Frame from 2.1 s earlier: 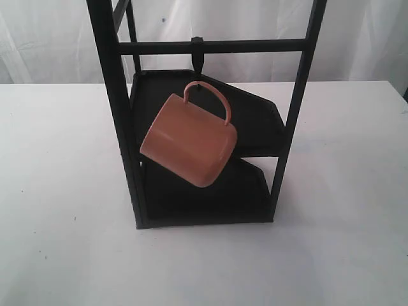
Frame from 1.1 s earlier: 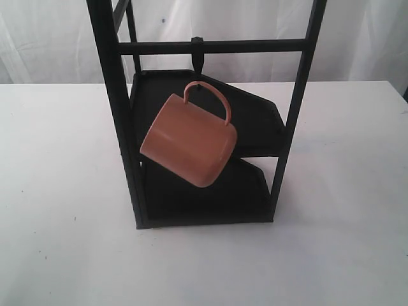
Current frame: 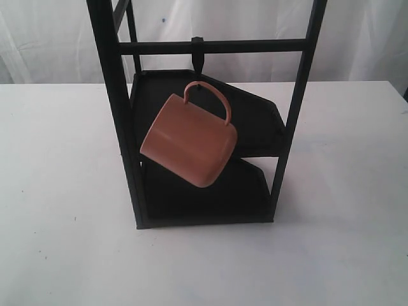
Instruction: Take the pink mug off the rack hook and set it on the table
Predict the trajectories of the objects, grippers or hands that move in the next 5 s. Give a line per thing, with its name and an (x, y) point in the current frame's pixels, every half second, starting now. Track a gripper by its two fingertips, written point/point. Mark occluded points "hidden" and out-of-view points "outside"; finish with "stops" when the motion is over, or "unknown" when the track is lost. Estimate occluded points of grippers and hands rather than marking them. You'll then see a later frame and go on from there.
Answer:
robot's right gripper: outside (386, 168)/(386, 168) (280, 218)/(280, 217) (280, 195)/(280, 195) (276, 202)/(276, 202) (286, 255)/(286, 255) (241, 123)/(241, 123) (241, 124)/(241, 124) (227, 141)/(240, 127) (223, 108)/(241, 96) (211, 98)/(231, 77)

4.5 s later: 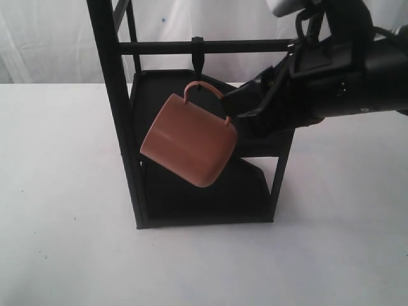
pink mug: (189, 136) (190, 135) (191, 135) (191, 126) (191, 118) (206, 128) (230, 149) (249, 164) (247, 194) (248, 210) (209, 216)
robot's right gripper: (223, 108)/(241, 96) (211, 98)/(231, 77) (207, 109)/(227, 90) (212, 103)/(222, 95) (217, 88)/(223, 85) (214, 97)/(220, 94) (261, 123)/(267, 122) (293, 145)/(299, 144) (288, 190)/(294, 189) (290, 177)/(295, 174) (248, 185)/(253, 183)

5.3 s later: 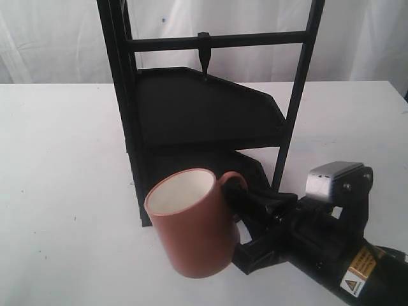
pink mug: (194, 222) (194, 226) (203, 231) (202, 229) (200, 226) (201, 231) (196, 228) stops
robot's right gripper: (231, 190)/(236, 188) (229, 198)/(234, 196) (236, 213)/(241, 213) (222, 200)/(227, 200) (224, 199)/(236, 199) (225, 203)/(243, 204) (223, 205)/(244, 205) (238, 205)/(259, 208) (263, 213)/(279, 214) (261, 215)/(261, 215) (272, 247)/(272, 247)

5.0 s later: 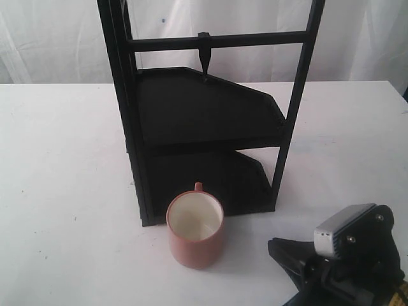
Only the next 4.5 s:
robot's right gripper: (272, 247)/(272, 247) (280, 250)/(280, 250) (401, 181)/(401, 180) outside outside outside outside outside outside outside

